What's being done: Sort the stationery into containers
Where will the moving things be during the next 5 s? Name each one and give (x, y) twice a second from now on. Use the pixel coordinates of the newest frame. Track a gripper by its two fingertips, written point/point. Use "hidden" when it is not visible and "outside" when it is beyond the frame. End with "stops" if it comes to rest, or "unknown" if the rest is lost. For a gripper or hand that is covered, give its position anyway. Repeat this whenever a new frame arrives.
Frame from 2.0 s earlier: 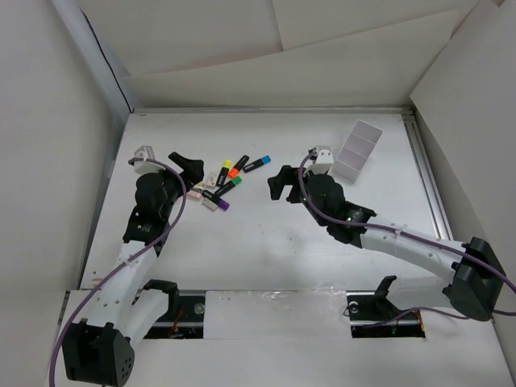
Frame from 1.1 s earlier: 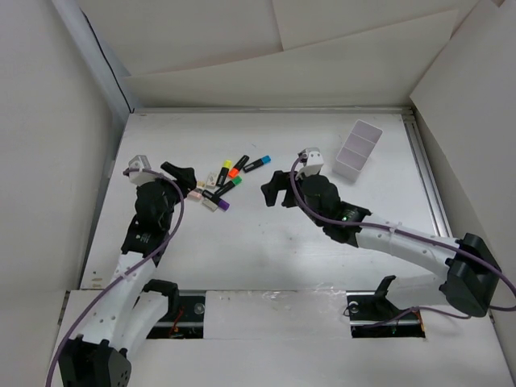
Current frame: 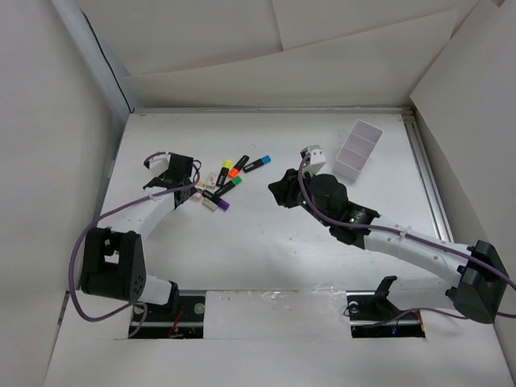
pink-capped black highlighter: hidden (169, 203) (169, 203) (168, 203) (168, 202) (171, 199) (175, 179) (192, 171) (209, 179) (231, 184) (234, 184)
left gripper: (153, 193)/(177, 206) (165, 188)/(187, 196) (170, 192)/(189, 200) (164, 194)/(184, 199) (160, 196)/(181, 198) (164, 195)/(178, 195) (170, 179)/(180, 177) (188, 171)/(196, 168) (204, 179)/(213, 176) (226, 183)/(235, 181) (228, 183)/(238, 181)
right gripper: (278, 203)/(288, 206) (280, 202)/(289, 206) (281, 201)/(291, 204) (281, 201)/(291, 204) (281, 201)/(291, 204) (279, 203)/(292, 205) (272, 197)/(286, 207) (256, 191)/(271, 205) (233, 169)/(249, 179) (228, 166)/(241, 173) (228, 172)/(240, 174)

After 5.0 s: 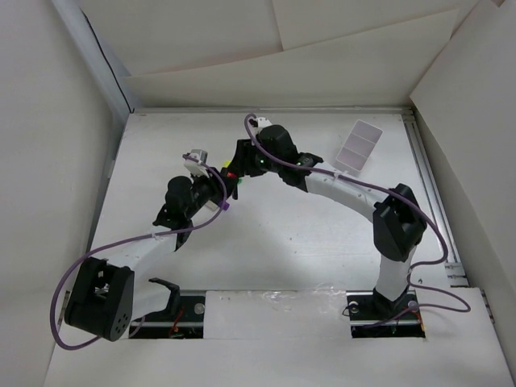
pink-capped black highlighter: (234, 184) (236, 182) (249, 171) (337, 119) (370, 118) hidden hidden hidden (373, 141) stops
left gripper: (228, 183)/(238, 181) (223, 174)/(241, 180) (219, 166)/(244, 179) (217, 167)/(246, 178) (216, 162)/(243, 175) (220, 159)/(248, 174) (214, 160)/(244, 173) (213, 160)/(243, 174) (209, 162)/(235, 177) stops
right gripper: (228, 172)/(239, 174) (232, 169)/(241, 172) (246, 159)/(255, 163) (338, 110)/(345, 115) (370, 113)/(377, 118) (367, 124)/(375, 129) (362, 128)/(372, 136) (348, 122)/(365, 137) (297, 138)/(311, 146) (256, 159)/(273, 164) (253, 157)/(269, 164)

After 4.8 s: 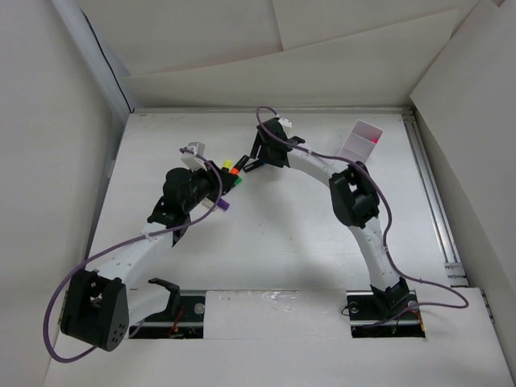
blue-capped black highlighter: (256, 164) (260, 164) (273, 174) (278, 180) (279, 181) (278, 182) (285, 169) (334, 136) (381, 130) (418, 150) (429, 156)
right gripper: (252, 157)/(269, 165) (256, 158)/(268, 163) (268, 168)/(280, 172) (276, 170)/(289, 175) (275, 169)/(293, 175) (277, 171)/(288, 174) (286, 156)/(295, 160) (337, 124)/(345, 129) (366, 114)/(374, 123) (371, 126)/(378, 138) (332, 141)/(344, 151)

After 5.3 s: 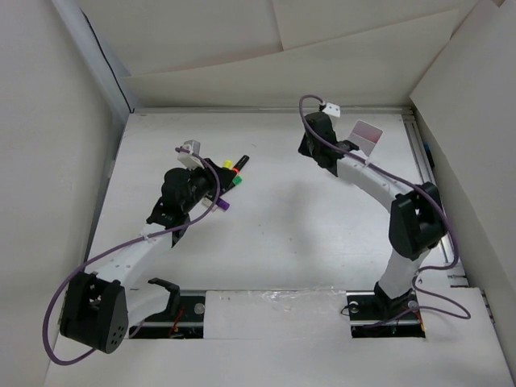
green-capped black highlighter: (228, 186) (228, 186) (232, 190) (241, 196) (244, 199) (241, 200) (242, 200) (244, 200) (245, 201) (250, 203) (258, 207)
left gripper: (206, 159)/(235, 173) (197, 160)/(229, 170) (192, 161)/(227, 170) stops
right gripper: (300, 151)/(314, 158) (252, 172)/(266, 177) (232, 183)/(245, 187) (238, 186)/(249, 189) (243, 189)/(252, 193) (247, 191)/(255, 198) (245, 191)/(254, 197) (244, 192)/(253, 196) (242, 192)/(252, 194) (244, 191)/(255, 192) (250, 188)/(264, 190)

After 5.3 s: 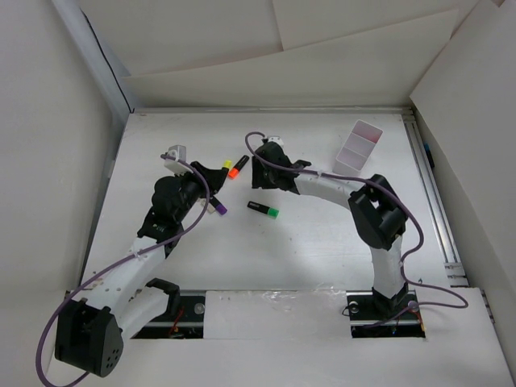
green-capped black highlighter: (263, 210) (263, 210) (264, 210) (264, 213) (283, 177) (353, 124) hidden hidden hidden hidden hidden
left gripper: (193, 163)/(227, 170) (186, 166)/(220, 170) (177, 169)/(212, 170) (176, 169)/(210, 171) (181, 169)/(215, 172) (188, 168)/(221, 174) (191, 168)/(224, 174) (192, 168)/(225, 174) (192, 168)/(225, 174) (186, 170)/(220, 173) (178, 172)/(214, 172)
right gripper: (253, 187)/(269, 189) (251, 197)/(265, 195) (250, 205)/(261, 200) (251, 208)/(260, 202) (274, 167)/(284, 165) (351, 114)/(359, 118) (364, 122)/(372, 127) (359, 135)/(368, 139) (354, 142)/(366, 147) (327, 148)/(341, 152) (288, 154)/(302, 156)

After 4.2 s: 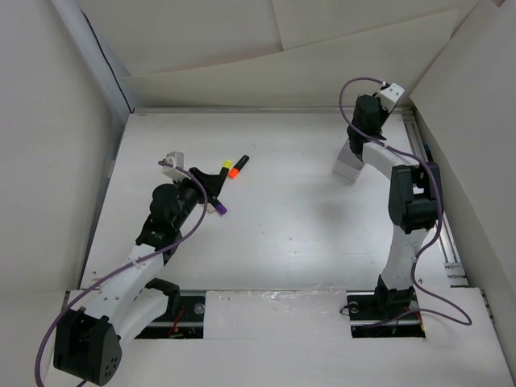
purple-capped black highlighter: (215, 202) (215, 202) (215, 202) (215, 203) (214, 204) (214, 205) (214, 205) (214, 205) (219, 205) (227, 207) (235, 209)
left gripper: (192, 168)/(225, 174) (183, 171)/(218, 173) (175, 173)/(211, 172) (169, 175)/(206, 171) (167, 177)/(204, 171) (165, 178)/(202, 172) (164, 180)/(201, 172) (163, 180)/(200, 173) (161, 181)/(199, 173) (159, 184)/(197, 173) (156, 187)/(195, 173)
right gripper: (352, 144)/(365, 149) (313, 150)/(327, 154) (274, 156)/(288, 158) (246, 165)/(260, 168) (231, 177)/(243, 184) (216, 190)/(226, 200) (210, 195)/(221, 204) (207, 198)/(218, 206) (212, 202)/(223, 204) (221, 205)/(231, 204) (229, 207)/(240, 205)

